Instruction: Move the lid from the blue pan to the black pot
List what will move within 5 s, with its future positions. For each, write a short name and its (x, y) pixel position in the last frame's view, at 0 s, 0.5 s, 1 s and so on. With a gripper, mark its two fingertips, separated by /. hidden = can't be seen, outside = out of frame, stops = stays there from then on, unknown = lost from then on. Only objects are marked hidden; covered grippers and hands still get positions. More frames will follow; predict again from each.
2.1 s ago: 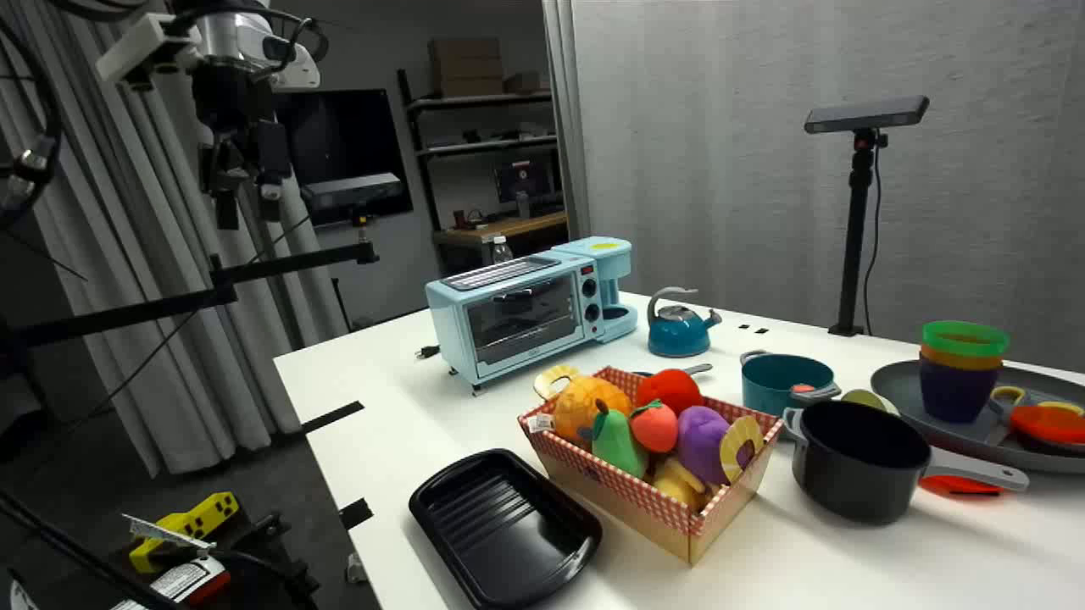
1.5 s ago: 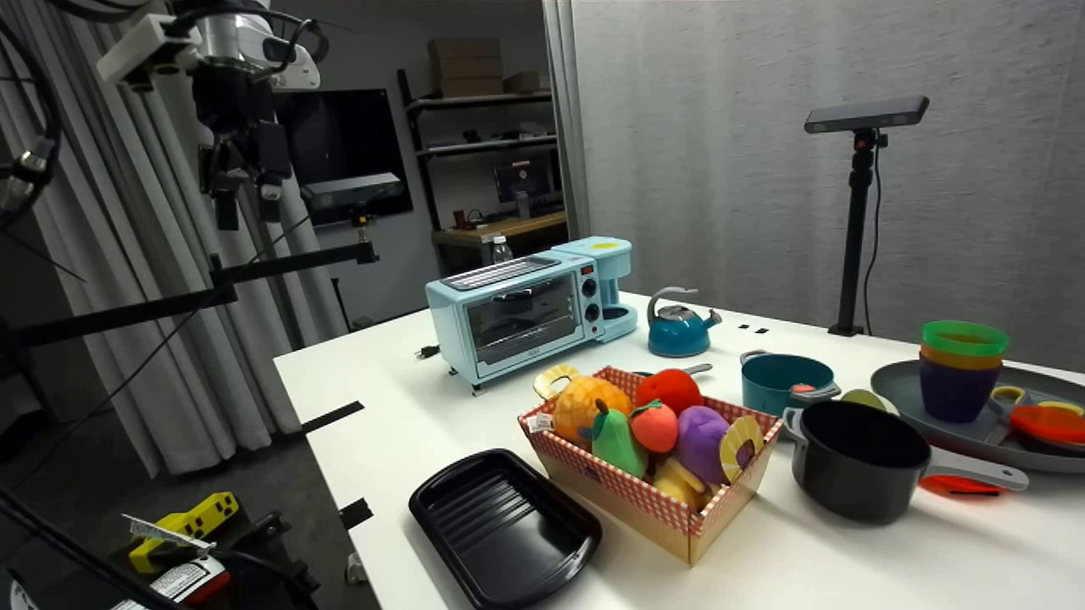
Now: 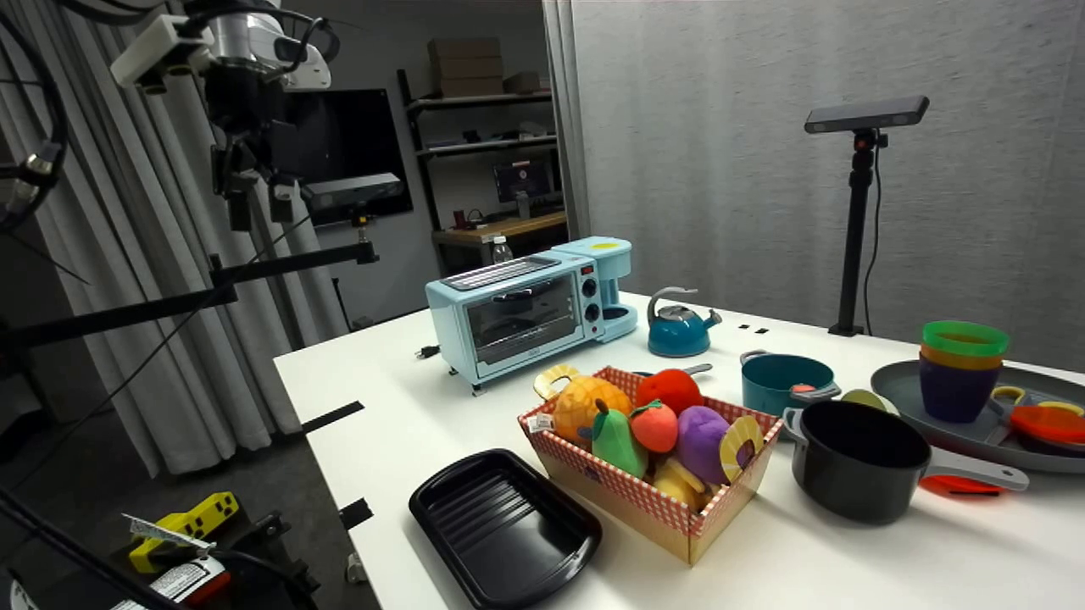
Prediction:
gripper: (283, 219)/(245, 228) (353, 196)/(316, 209) (400, 191)/(362, 205) (401, 193)/(363, 206) (447, 202)/(406, 217) (524, 209)/(476, 223) (550, 228)/(501, 239) (550, 228)/(501, 239) (555, 274)/(507, 279) (584, 307)/(537, 309) (609, 327)/(563, 326)

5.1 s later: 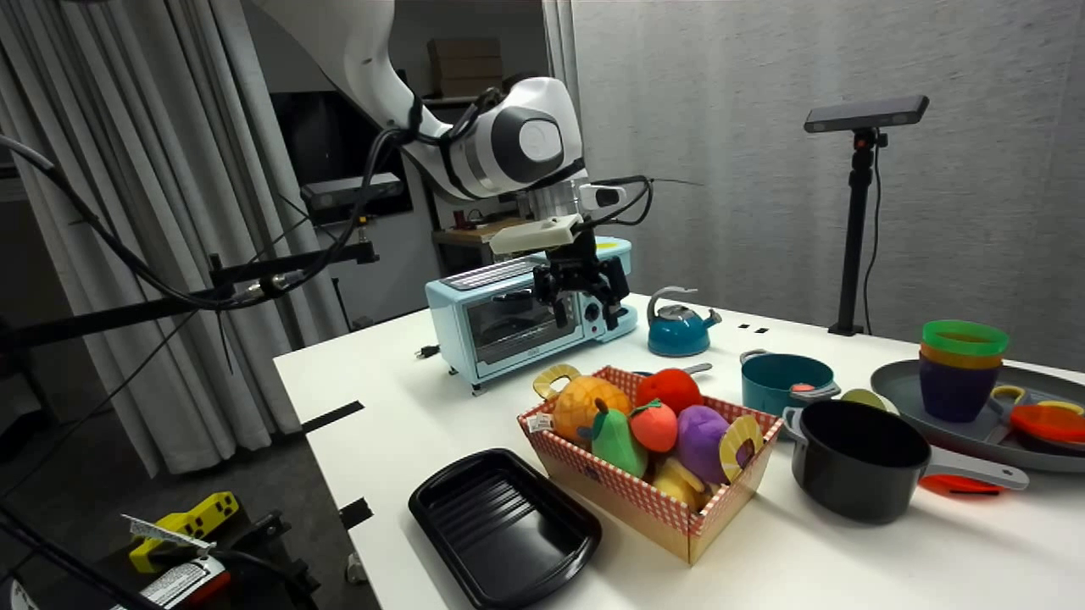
round glass lid: (631, 380) (631, 380) (631, 380) (631, 380) (631, 380) (631, 380) (631, 380) (631, 380) (631, 379) (631, 378) (639, 354)
gripper: (611, 327)/(565, 326) (625, 323)/(578, 324) (631, 323)/(584, 323) (629, 326)/(582, 326) (624, 359)/(576, 357) (630, 375)/(580, 372) (635, 388)/(586, 385) (642, 385)/(604, 383) (636, 381)/(627, 381) (636, 381)/(629, 380) (641, 364)/(634, 364)

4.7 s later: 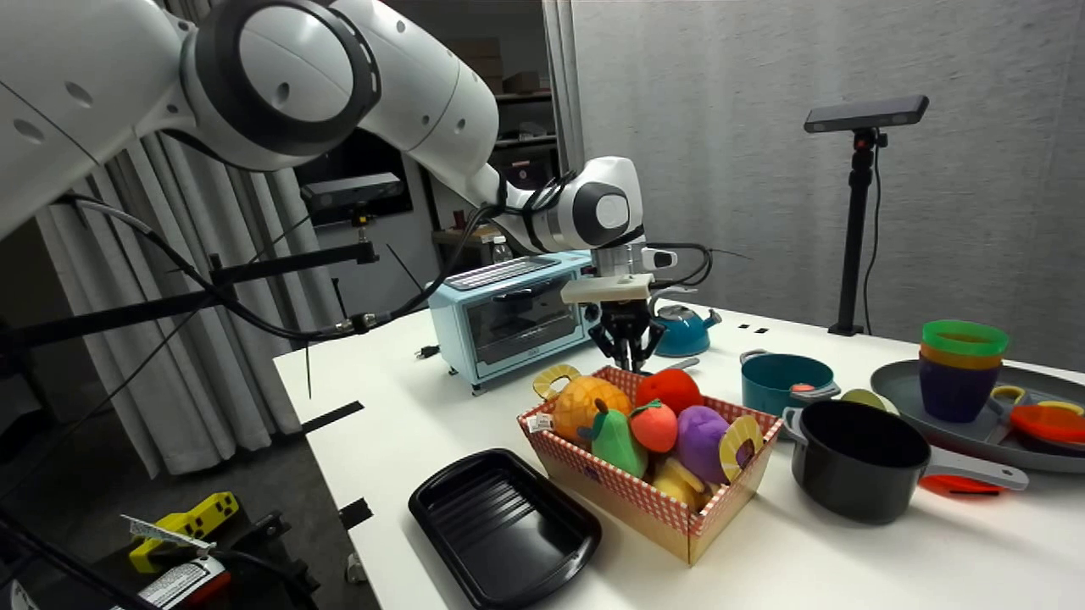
round glass lid: (631, 378) (643, 342) (659, 311) (706, 322) (752, 350) (780, 385) (803, 404) (834, 414) (866, 424) (872, 429) (874, 432)
gripper: (637, 380)/(629, 380) (646, 341)/(638, 341) (662, 299)/(654, 299) (702, 302)/(693, 302) (761, 340)/(751, 337) (784, 385)/(774, 381) (818, 390)/(808, 386) (863, 395)/(854, 389) (882, 421)/(874, 415) (889, 421)/(861, 401) (878, 395)/(827, 365)

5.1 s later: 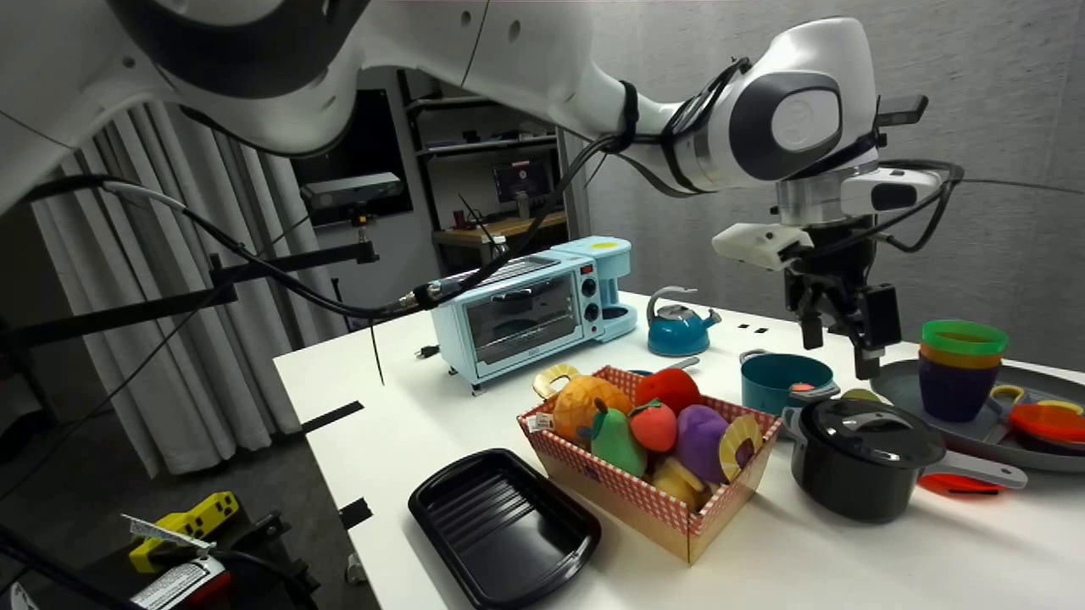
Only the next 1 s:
gripper: (869, 380)/(818, 352) (843, 306)/(788, 293) (806, 279)/(751, 274)

